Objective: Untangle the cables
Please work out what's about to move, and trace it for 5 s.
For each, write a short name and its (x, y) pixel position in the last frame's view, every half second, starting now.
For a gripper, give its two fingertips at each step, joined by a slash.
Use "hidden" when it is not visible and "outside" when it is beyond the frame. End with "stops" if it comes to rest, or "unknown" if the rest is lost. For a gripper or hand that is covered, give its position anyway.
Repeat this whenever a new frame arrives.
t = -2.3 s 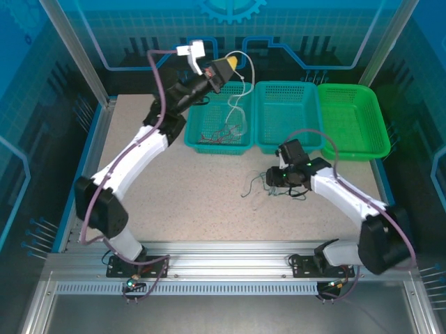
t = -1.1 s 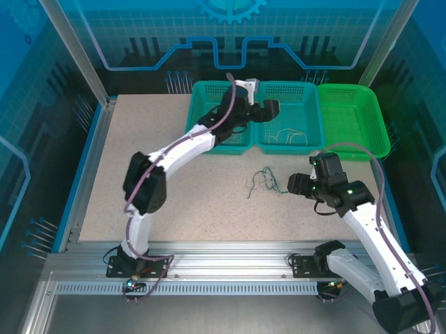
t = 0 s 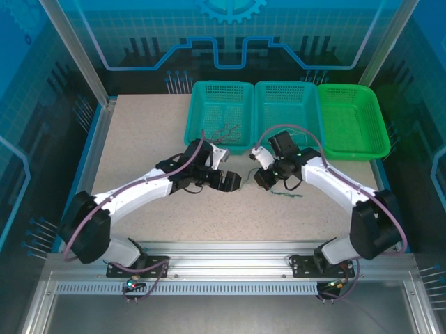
white cable: (263, 182) (255, 183) (246, 184) (239, 164) (239, 149) (238, 147) (238, 148) (246, 135) (278, 96) (289, 87) (284, 125)
white cable: (268, 185) (257, 190) (245, 196) (231, 185) (238, 185) (238, 188) (236, 187) (234, 187) (233, 186) (226, 183) (223, 181)
green cable: (261, 180) (255, 186) (249, 193) (245, 181) (249, 182) (247, 184) (246, 184) (244, 183) (242, 182) (234, 178) (231, 175)
green cable: (280, 191) (264, 200) (248, 210) (227, 192) (234, 188) (231, 194) (232, 194) (230, 192) (228, 190) (223, 187) (220, 184)
robot's left gripper: (223, 178)/(239, 183) (221, 184)/(238, 184) (232, 187)/(247, 185) (219, 189)/(231, 188) (190, 162)/(207, 159) (215, 182)/(229, 189) (214, 206)/(228, 214) (215, 208)/(215, 208) (214, 207)/(214, 207) (208, 205)/(209, 205) (207, 202)/(207, 202)
robot's right gripper: (256, 180)/(256, 179) (249, 182)/(249, 182) (245, 171)/(245, 170) (252, 137)/(252, 137) (248, 137)/(248, 137) (245, 140)/(245, 139) (245, 139)/(245, 139) (255, 125)/(255, 125) (313, 52)/(314, 52) (307, 55)/(307, 55) (293, 82)/(305, 95)

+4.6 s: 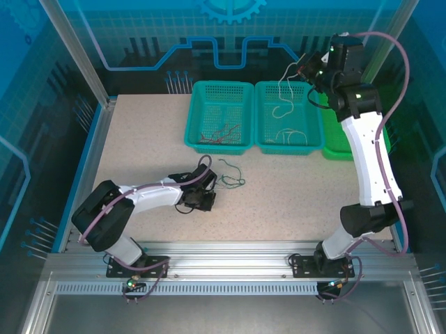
white cable: (286, 90) (283, 134) hidden (283, 134) (283, 134) (283, 134) (283, 134) (283, 134) (283, 134) hidden hidden
white cable: (224, 182) (222, 180) (222, 177) (222, 179) (220, 182) (217, 182) (218, 186) (220, 184) (222, 180) (230, 160) (244, 134)
green cable: (232, 177) (231, 175) (230, 173) (230, 174) (228, 176) (223, 177) (223, 177) (222, 179) (221, 181) stops
green cable: (221, 186) (220, 184) (220, 181) (218, 183) (216, 186) (213, 187) stops
robot's left gripper: (207, 204)/(207, 204) (207, 202)/(207, 202) (207, 199)/(207, 199) (209, 201)/(210, 201) (208, 202)/(208, 202) (201, 204)/(202, 204) (203, 204)/(203, 204) (204, 204)/(205, 205) (203, 205)/(203, 205) (196, 210)/(197, 210) (196, 210)/(196, 210)
robot's right gripper: (303, 61)/(303, 62) (293, 82)/(305, 95) (241, 160)/(255, 155) (224, 193)/(230, 183) (220, 190)/(221, 187) (219, 187)/(219, 187) (216, 192)/(217, 178) (214, 195)/(213, 185) (214, 189)/(214, 189) (223, 159)/(223, 159) (260, 101)/(260, 100)

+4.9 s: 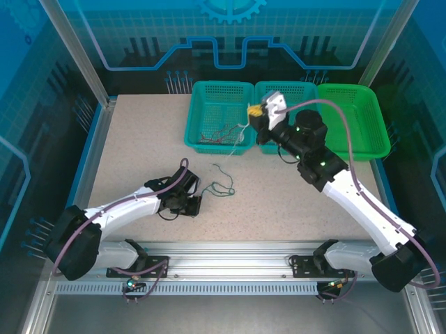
white cable: (240, 135) (263, 132) (277, 132) (277, 136) stops
green cable: (222, 183) (221, 183) (222, 183) (224, 182) (226, 180) (227, 180) (238, 180) (264, 177) (281, 172) (274, 172) (258, 177)
green cable: (212, 190) (212, 190) (212, 189) (214, 188) (216, 186) (218, 186) (222, 186) (232, 184) (241, 180) (238, 177) (231, 179)
robot's left gripper: (196, 210)/(196, 210) (196, 210)/(196, 210) (196, 210)/(196, 211) (198, 207)/(198, 207) (201, 203)/(201, 203) (204, 203)/(204, 203) (199, 202)/(199, 202) (202, 190)/(202, 190) (213, 181)/(213, 181) (202, 184)/(206, 184) (193, 181)/(211, 183)
robot's right gripper: (250, 110)/(250, 110) (279, 99)/(279, 99) (288, 108)/(289, 108) (280, 112)/(296, 119) (245, 144)/(260, 145) (235, 184)/(246, 184) (242, 178)/(242, 178) (286, 168)/(286, 169) (308, 169)/(308, 170) (287, 157)/(287, 157) (275, 166)/(275, 166)

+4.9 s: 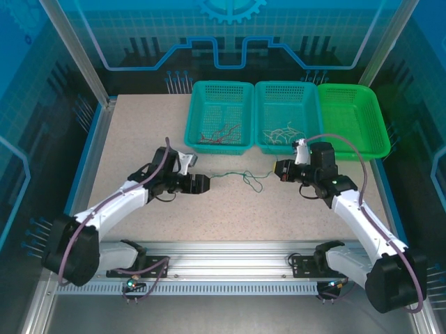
green cable: (259, 177) (258, 178) (252, 177) (249, 176) (271, 166) (314, 151) (355, 137) (353, 121) (346, 122) (340, 125) (339, 127)
green cable: (231, 176) (233, 191) (232, 197) (231, 196) (216, 187) (200, 176) (198, 173) (202, 169) (203, 166) (217, 165) (248, 168)
robot's left gripper: (196, 184)/(210, 185) (176, 181)/(196, 179) (224, 173)/(238, 171) (235, 178)/(241, 178) (215, 179)/(215, 179) (168, 185)/(169, 185) (173, 187)/(173, 187) (176, 184)/(176, 184) (176, 181)/(177, 181) (183, 178)/(183, 178) (223, 163)/(223, 163)
robot's right gripper: (274, 166)/(274, 166) (288, 162)/(288, 163) (268, 160)/(268, 160) (265, 158)/(266, 158) (295, 148)/(295, 148) (336, 147)/(337, 147) (348, 134)/(348, 134) (363, 139)/(363, 139) (369, 132)/(358, 146) (360, 110)/(359, 135) (269, 138)/(282, 145)

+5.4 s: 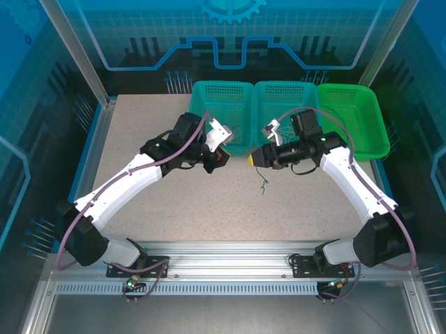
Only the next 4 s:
green cable: (256, 173) (263, 157) (342, 125) (340, 122) stops
robot's left gripper: (229, 157)/(230, 157) (227, 151)/(235, 161) (223, 154)/(235, 165) (208, 155)/(227, 162) (171, 159)/(194, 161) (160, 156)/(185, 156) (147, 163)/(172, 164) (147, 161)/(169, 160) (146, 155)/(168, 154)
robot's right gripper: (248, 163)/(254, 164) (256, 143)/(256, 143) (333, 112)/(333, 113) (348, 99)/(360, 107) (306, 143)/(330, 146) (290, 164)/(313, 162) (289, 156)/(312, 153) stops

